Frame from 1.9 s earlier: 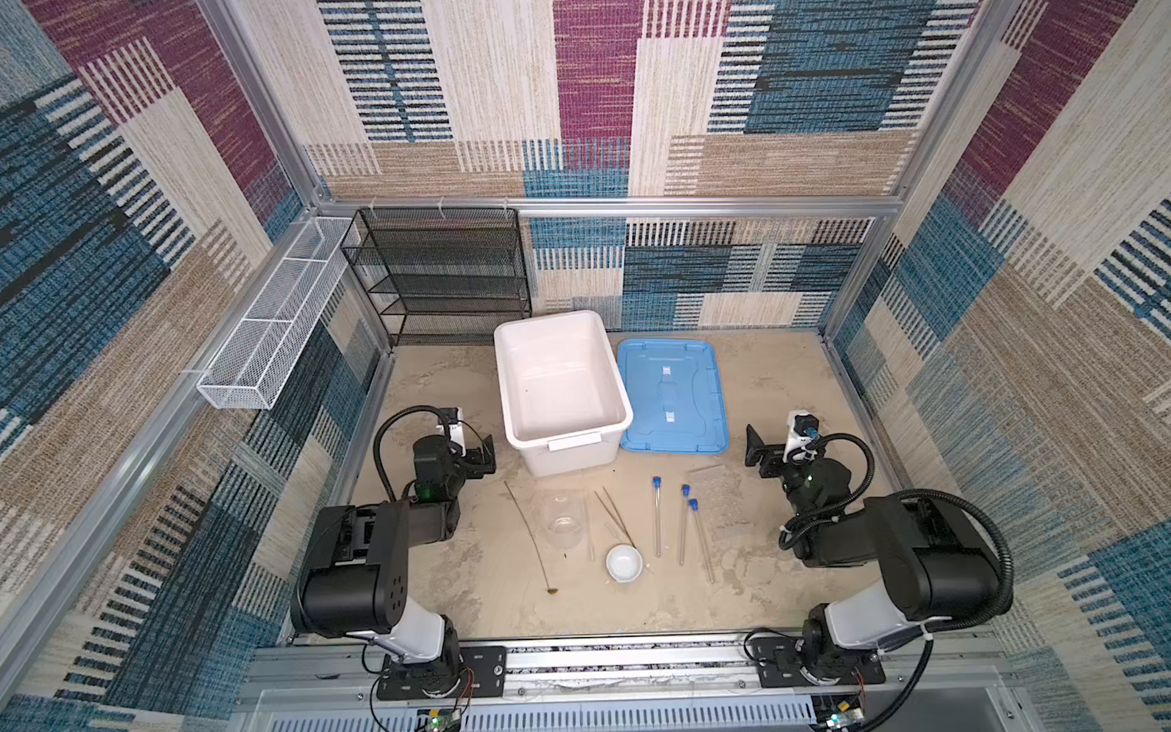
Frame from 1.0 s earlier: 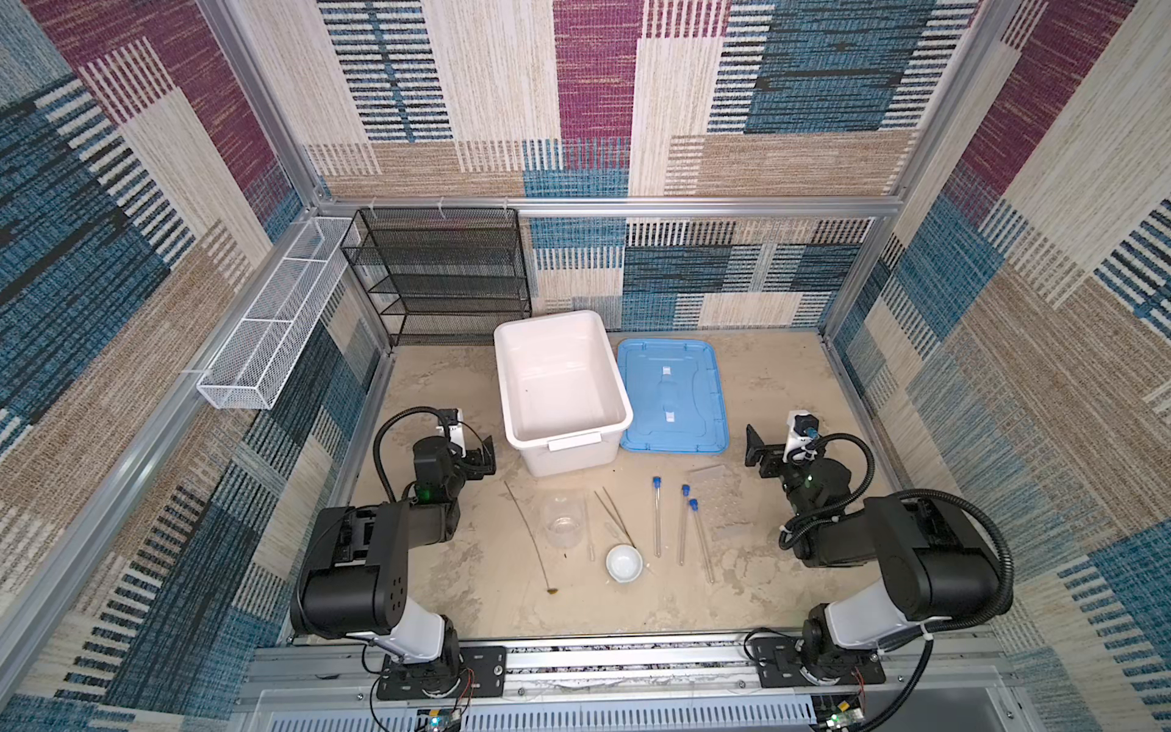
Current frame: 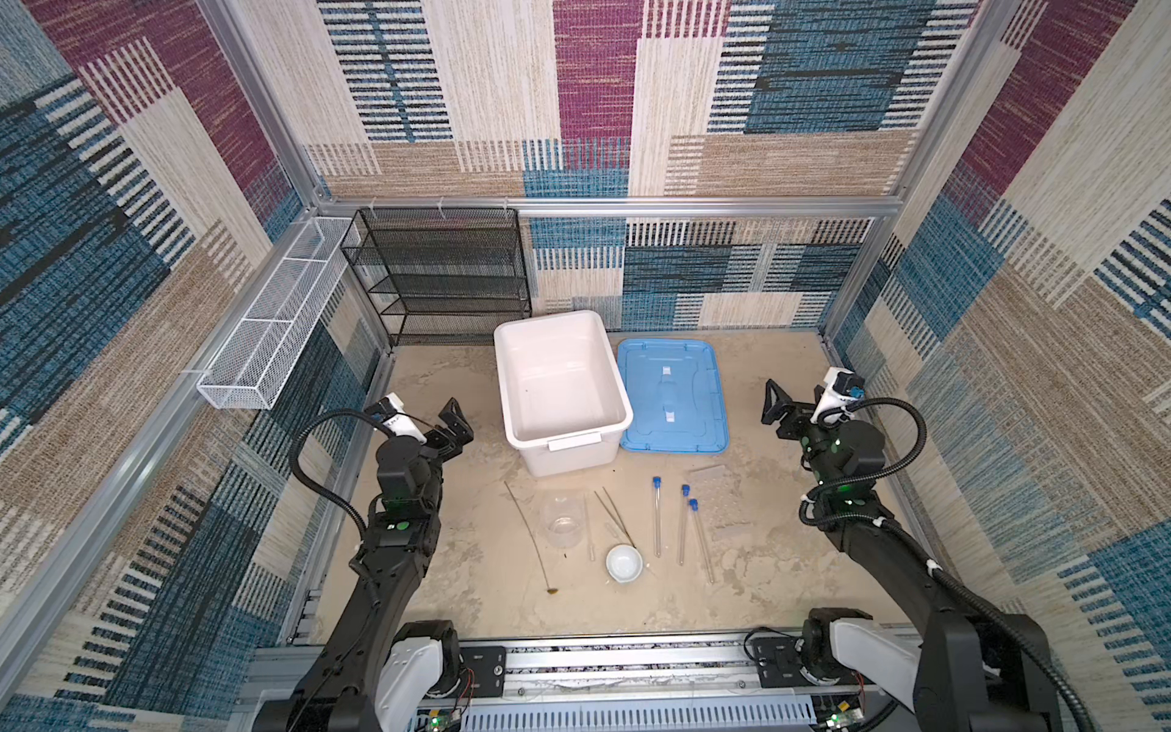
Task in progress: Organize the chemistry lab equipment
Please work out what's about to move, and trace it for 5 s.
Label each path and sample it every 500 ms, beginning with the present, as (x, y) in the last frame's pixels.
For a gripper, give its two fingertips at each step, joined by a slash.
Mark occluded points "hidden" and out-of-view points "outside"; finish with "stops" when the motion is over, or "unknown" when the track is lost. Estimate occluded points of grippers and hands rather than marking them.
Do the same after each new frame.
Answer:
blue-capped test tube: (657, 516) (657, 516) (657, 516) (657, 516) (657, 516) (657, 516) hidden (671, 490) (670, 476) stops
robot's left gripper: (411, 423)/(453, 400) (515, 406)/(555, 398) (619, 462)/(660, 474) (653, 507)/(679, 519) (650, 527)/(669, 536) (650, 529)/(661, 534) (650, 528)/(657, 531) (660, 511)/(666, 514) (665, 502)/(670, 505) stops
robot's right gripper: (769, 382)/(815, 388) (720, 393)/(754, 389) (708, 428)/(738, 427) (705, 442)/(735, 441) (704, 446)/(735, 446) (706, 445)/(737, 446) (705, 441)/(737, 442) (703, 422)/(733, 423) (678, 446)/(694, 445) (676, 450)/(684, 450) (677, 451)/(681, 451)

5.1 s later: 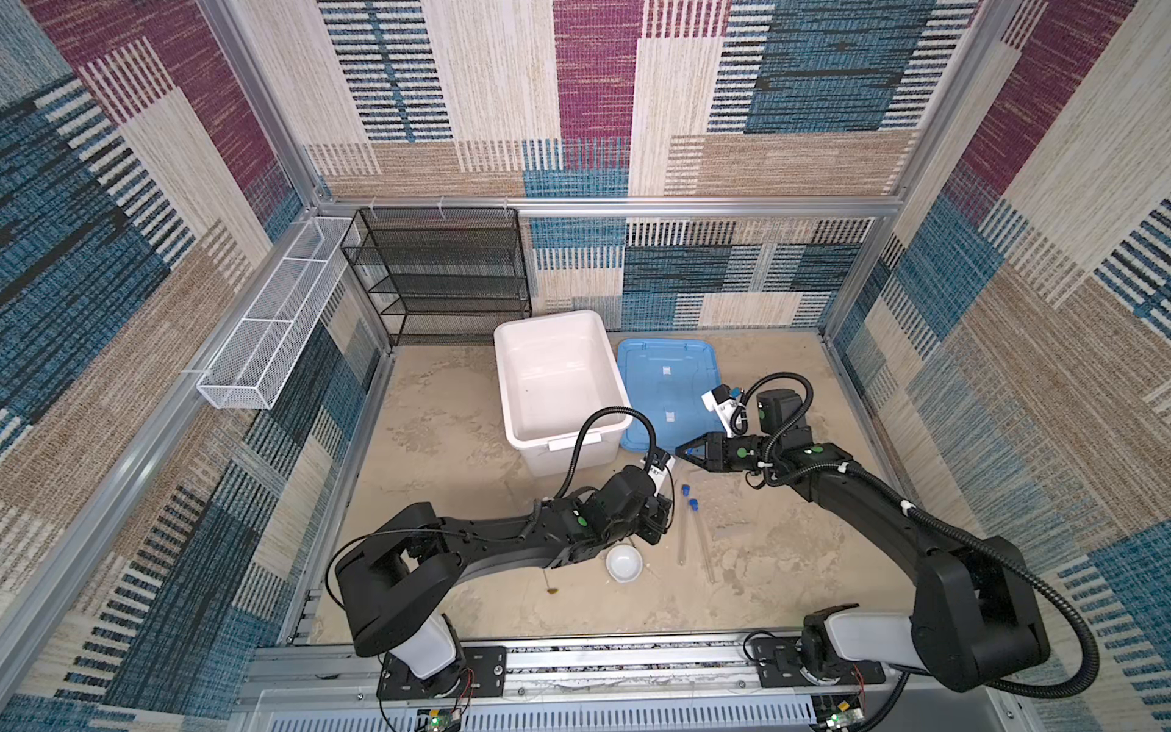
blue-capped test tube: (668, 478) (692, 459) (736, 457) stops
robot's left gripper: (663, 499)/(671, 504) (663, 473)/(706, 497) (672, 483)/(712, 506) (676, 488)/(716, 509) (676, 490)/(716, 511) (675, 489)/(715, 510) (673, 489)/(713, 510) (672, 495)/(711, 513) (664, 522)/(684, 534) (661, 526)/(675, 535) (655, 537)/(667, 544)
robot's right gripper: (677, 451)/(681, 451) (699, 434)/(705, 432) (741, 423)/(749, 423) (737, 430)/(745, 429) (736, 437)/(744, 436) (728, 440)/(738, 439) (713, 434)/(763, 434) (726, 405)/(776, 404) (735, 415)/(785, 415) (732, 418)/(782, 418) (727, 421)/(777, 420)

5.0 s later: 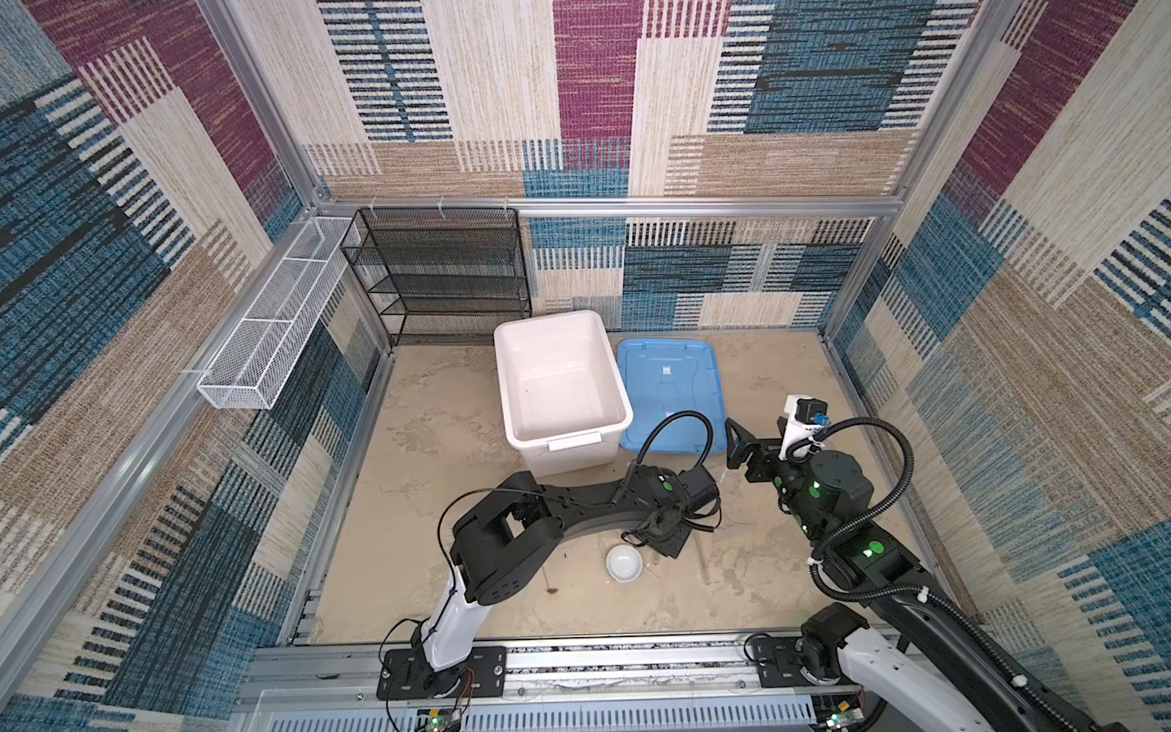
blue-capped test tube: (679, 523) (679, 523) (675, 522) (671, 509) (668, 494) (661, 472) (661, 463) (661, 463) (661, 463) (664, 461) (673, 457)
robot's left gripper: (655, 537)/(667, 544) (655, 540)/(664, 546) (655, 538)/(663, 542) (662, 523)/(669, 526) (658, 516)/(664, 519) (651, 497)/(657, 500) (649, 486)/(655, 489) (651, 484)/(656, 488) (652, 487)/(658, 490) (649, 481)/(667, 492) (644, 467)/(688, 491)
robot's right gripper: (727, 421)/(777, 420) (723, 422)/(772, 421) (721, 422)/(770, 421) (715, 418)/(760, 418) (715, 413)/(758, 412) (691, 399)/(726, 396) (668, 416)/(688, 416) (665, 426)/(675, 426) (665, 430)/(670, 430) (667, 431)/(670, 431) (683, 427)/(688, 425)

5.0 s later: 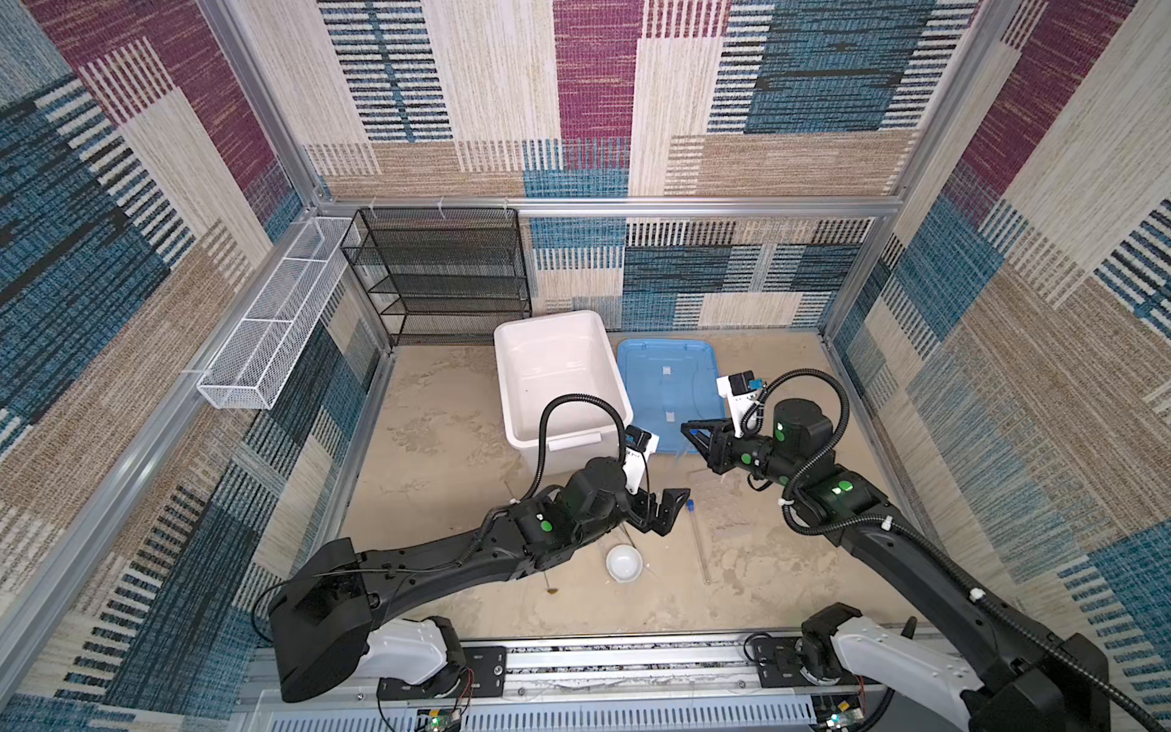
blue-capped test tube: (673, 457) (721, 457) (750, 468) (746, 472) stops
robot's left gripper: (644, 467)/(688, 491) (649, 474)/(691, 498) (653, 480)/(695, 502) (654, 482)/(696, 503) (656, 483)/(698, 503) (657, 483)/(699, 504) (657, 484)/(699, 505) (660, 481)/(703, 502) (679, 495)/(719, 517) (682, 512)/(711, 529) (673, 517)/(695, 531)
robot's right gripper: (682, 427)/(688, 425) (729, 429)/(737, 428) (758, 441)/(767, 441) (760, 448)/(768, 449) (754, 449)/(762, 450) (745, 452)/(754, 452) (741, 453)/(761, 453) (733, 445)/(783, 448) (755, 414)/(806, 421) (757, 421)/(807, 430) (754, 423)/(804, 432)

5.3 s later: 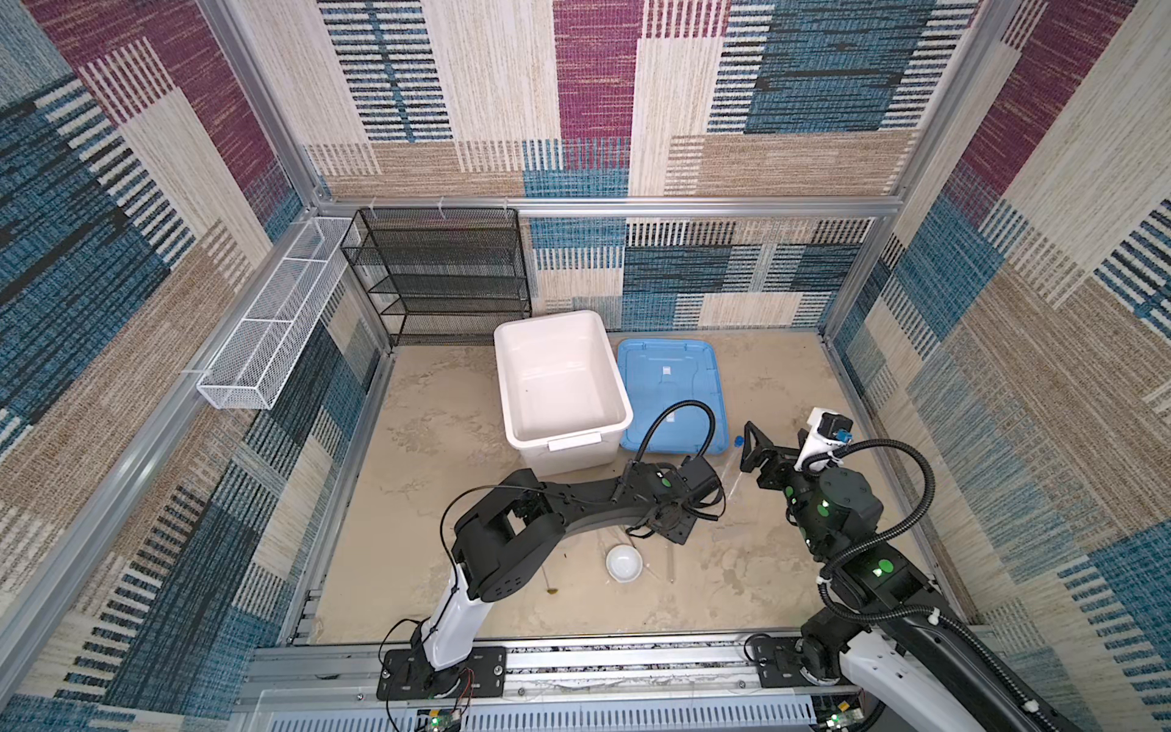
blue-capped test tube: (692, 542) (675, 542) (671, 541) (661, 531) (668, 507) (662, 479) (655, 473) stops
robot's left gripper: (663, 519)/(678, 528) (658, 538)/(673, 547) (658, 540)/(668, 545) (656, 537)/(663, 540) (668, 509)/(673, 511) (666, 486)/(671, 489) (660, 476)/(665, 479) (657, 476)/(662, 479) (656, 475)/(661, 479) (656, 476)/(661, 479) (647, 472)/(669, 484)
robot's right gripper: (748, 424)/(798, 432) (746, 427)/(796, 434) (745, 427)/(795, 434) (745, 428)/(795, 435) (732, 426)/(781, 429) (711, 416)/(756, 412) (671, 426)/(696, 416) (657, 434)/(669, 428) (653, 436)/(661, 432) stops

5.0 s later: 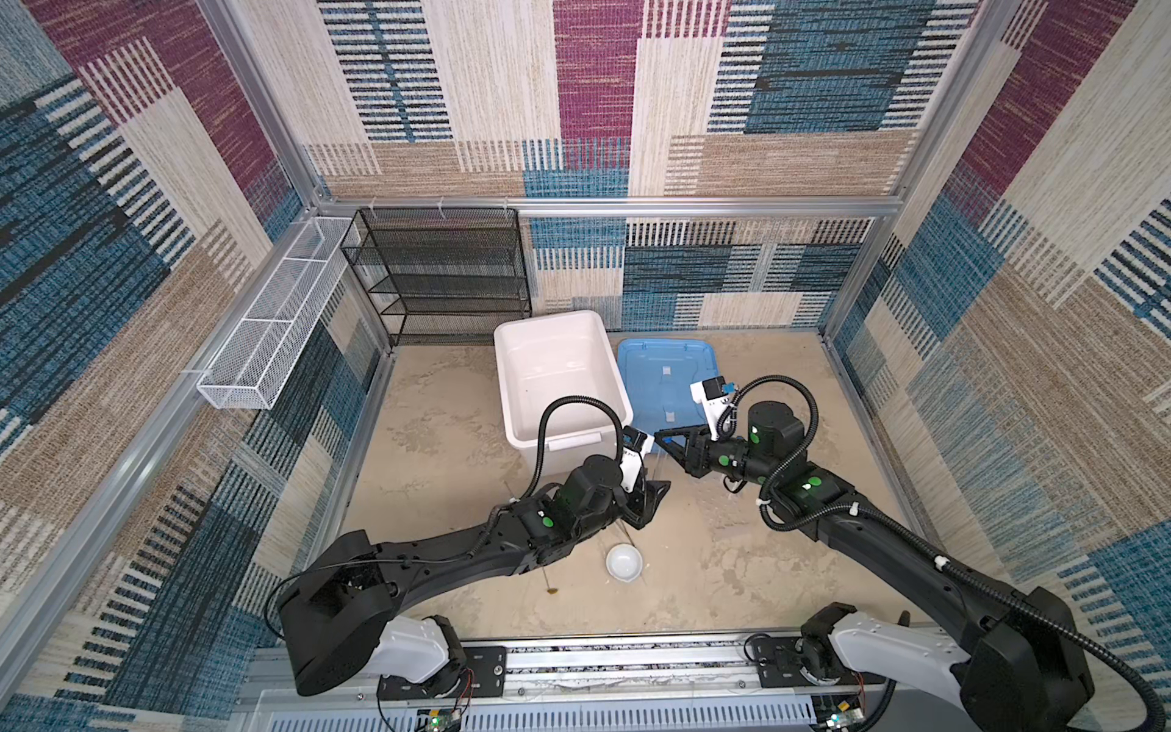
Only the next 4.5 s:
blue-capped test tube: (651, 472) (699, 467) (750, 470) (776, 483) (768, 488) (762, 490) (759, 489) (756, 489) stops
robot's left gripper: (647, 472)/(669, 484) (653, 463)/(694, 488) (662, 468)/(702, 492) stops
robot's right gripper: (655, 436)/(660, 435) (697, 430)/(704, 427) (757, 436)/(765, 436) (782, 454)/(790, 456) (777, 462)/(786, 463) (774, 463)/(782, 465) (773, 463)/(781, 464) (764, 462)/(779, 464) (760, 464)/(768, 464) (754, 462)/(764, 463)

